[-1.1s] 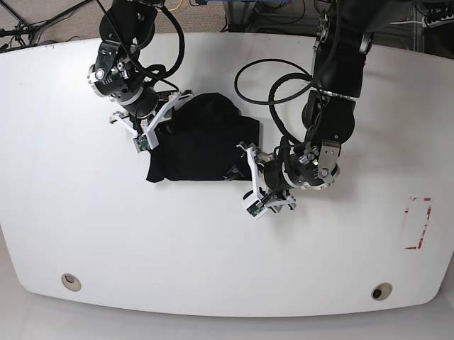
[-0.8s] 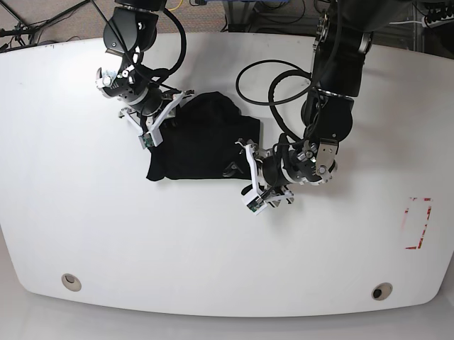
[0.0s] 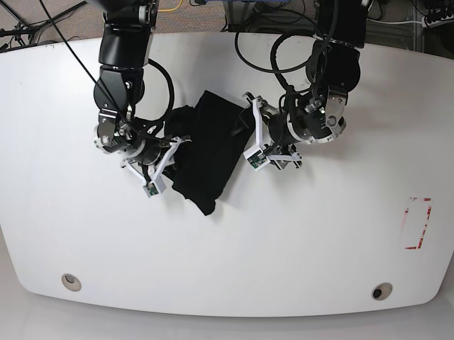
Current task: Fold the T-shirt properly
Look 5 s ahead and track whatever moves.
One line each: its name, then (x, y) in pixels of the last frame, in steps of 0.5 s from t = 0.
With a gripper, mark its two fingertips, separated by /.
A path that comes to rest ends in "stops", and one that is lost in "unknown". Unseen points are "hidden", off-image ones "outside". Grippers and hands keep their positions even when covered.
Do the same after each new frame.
black T-shirt: (208, 148) (222, 147) (223, 147) (223, 147) (223, 147) (249, 155) (314, 158) (393, 147) (433, 131) (445, 127) (445, 127)
robot's left gripper: (249, 159)/(233, 138) (250, 170)/(233, 149) (248, 221)/(226, 198) (201, 199)/(178, 170) (226, 171)/(202, 148) (250, 171)/(226, 152) (332, 182)/(307, 167) (399, 160)/(377, 144) (453, 147)/(432, 130) outside/(450, 160) (411, 209)/(386, 188)
robot's right gripper: (181, 168)/(176, 170) (200, 177)/(194, 179) (169, 194)/(163, 197) (118, 194)/(111, 195) (117, 174)/(111, 175) (121, 172)/(114, 173) (121, 166)/(115, 167) (124, 161)/(118, 162) (125, 147)/(119, 147) (127, 142)/(120, 143) (135, 153)/(129, 154)

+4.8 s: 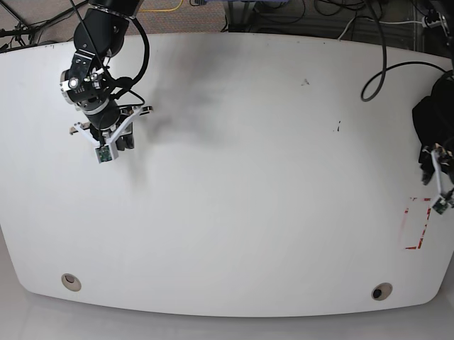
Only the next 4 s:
robot's left gripper: (445, 207)/(421, 187) (351, 200)/(326, 181) (330, 155)/(306, 136) (334, 71)/(312, 54) (343, 17)/(321, 2) (330, 2)/outside (319, 1)/outside (330, 5)/(311, 2) (332, 8)/(312, 6)
robot's right gripper: (131, 149)/(124, 150) (140, 144)/(133, 146) (144, 100)/(137, 102) (152, 54)/(145, 55) (156, 9)/(150, 10) outside outside outside outside

